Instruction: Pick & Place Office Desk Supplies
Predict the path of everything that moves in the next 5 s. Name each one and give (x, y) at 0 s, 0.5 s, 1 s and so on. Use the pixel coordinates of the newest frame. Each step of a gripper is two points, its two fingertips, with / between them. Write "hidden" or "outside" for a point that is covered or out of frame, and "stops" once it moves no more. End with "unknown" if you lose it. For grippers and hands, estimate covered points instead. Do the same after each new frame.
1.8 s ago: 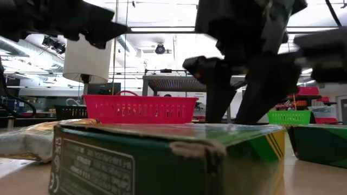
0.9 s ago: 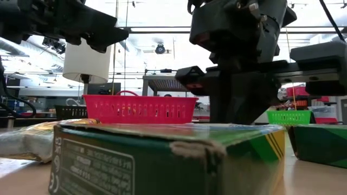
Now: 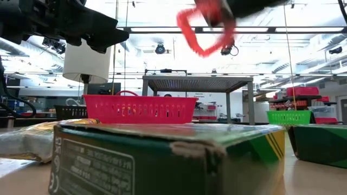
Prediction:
red coil keychain: (206, 28) hidden hidden (250, 52) (259, 63) (275, 75) (283, 83) (281, 96) hidden hidden hidden
robot's right gripper: (222, 17)/(221, 18) outside (209, 23)/(209, 24) (240, 41)/(240, 41) (250, 65)/(250, 65) (268, 74)/(268, 74) (278, 80)/(278, 80) (274, 81)/(281, 80) (271, 80)/(284, 78) (248, 53)/(259, 51) (227, 15)/(232, 15)

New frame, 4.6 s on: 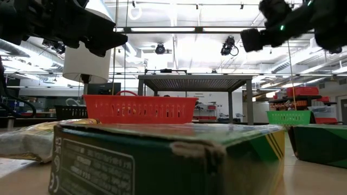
blue coil keychain: hidden hidden hidden hidden hidden hidden hidden (152, 51) (187, 35) (211, 30) (231, 31)
robot's left gripper: (127, 39)/(114, 27) (126, 46)/(114, 34) (95, 79)/(82, 68) (98, 104)/(98, 106) (106, 120)/(107, 125) (107, 129)/(108, 131) (120, 108)/(120, 108) (155, 41)/(155, 41) (187, 24)/(187, 23) (210, 17)/(209, 17) (230, 19)/(229, 18)
robot's right gripper: (243, 45)/(254, 43) (222, 11)/(224, 15) (231, 21)/(227, 27) (234, 25)/(229, 29) (234, 25)/(229, 29) (234, 25)/(229, 30) (234, 25)/(229, 30) (232, 28)/(226, 30) (231, 29)/(221, 29) (232, 29)/(220, 32) (231, 31)/(220, 35)

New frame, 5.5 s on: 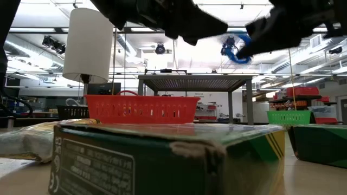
blue coil keychain: (239, 47) (276, 101) (289, 102) (291, 106) (290, 115) stops
robot's left gripper: (226, 26)/(224, 23) (224, 21)/(220, 13) (224, 21)/(220, 13) (224, 19)/(220, 11) (224, 19)/(220, 11) (188, 9)/(180, 1) (95, 61)/(79, 53) (6, 55)/outside outside outside (12, 119)/(8, 120)
robot's right gripper: (240, 56)/(239, 56) (279, 107)/(279, 106) (291, 100)/(291, 99) (295, 101)/(296, 99) (288, 106)/(297, 97) (277, 113)/(282, 108) (270, 96)/(264, 101) (284, 81)/(270, 92) (283, 78)/(269, 89) (285, 70)/(269, 83) (277, 61)/(261, 75)

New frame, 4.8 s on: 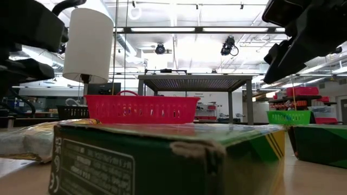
orange-red coil keychain: hidden (68, 54) (128, 47) (190, 41) (198, 43) (205, 44) (221, 78) (275, 112) (285, 104) (295, 96) hidden
robot's left gripper: outside (64, 76)/(62, 75) (158, 42)/(159, 42) (197, 46)/(198, 46) (203, 46)/(204, 46) (207, 41)/(207, 41) (209, 40)/(212, 38) (199, 46)/(200, 44) stops
robot's right gripper: (282, 70)/(266, 82) (263, 27)/(245, 46) outside/(213, 8) (209, 15)/(207, 34) (203, 31)/(205, 46) (205, 46)/(206, 52) (226, 77)/(226, 78) (277, 109)/(277, 109) (295, 103)/(295, 103) (295, 91)/(295, 91) (291, 96)/(295, 93)

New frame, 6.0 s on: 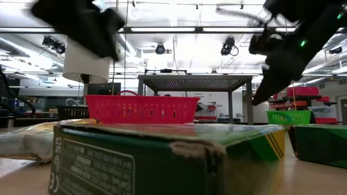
yellow coil keychain: hidden hidden hidden hidden (13, 92) (81, 59) (158, 36) (201, 36) (203, 37) (205, 38) (206, 37)
robot's left gripper: (114, 63)/(98, 58) (1, 73)/outside outside outside (12, 123)/(11, 123) (94, 38)/(94, 38) (177, 31)/(178, 31) (202, 23)/(202, 23) (202, 27)/(203, 27) stops
robot's right gripper: (253, 105)/(255, 105) (259, 83)/(253, 90) (262, 83)/(254, 89) (261, 82)/(253, 88) (265, 78)/(255, 85) (250, 26)/(239, 45) (215, 10)/(213, 31) (208, 28)/(209, 44) (212, 26)/(211, 42) (205, 24)/(206, 39) (205, 32)/(205, 35)

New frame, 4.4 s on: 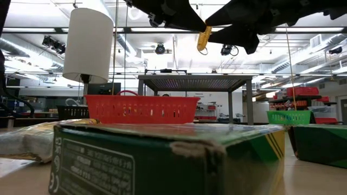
yellow coil keychain: (204, 38) (206, 37) (215, 49) (233, 80) (259, 100) (277, 109) (280, 112) (283, 114) stops
robot's left gripper: (204, 28)/(205, 28) (204, 27)/(205, 27) (210, 19)/(212, 17) (181, 49)/(183, 50) (161, 66)/(160, 69) (161, 66)/(160, 68) (161, 65)/(160, 68) (161, 65)/(160, 68) (157, 60)/(153, 63) (55, 38)/(15, 21) outside
robot's right gripper: (206, 23)/(207, 39) (205, 30)/(205, 37) (209, 45)/(209, 46) (229, 71)/(229, 71) (270, 111)/(270, 111) (281, 103)/(282, 103) (289, 100)/(289, 99) (283, 109)/(291, 103) (262, 109)/(269, 103) (257, 84)/(250, 90) (266, 76)/(256, 83)

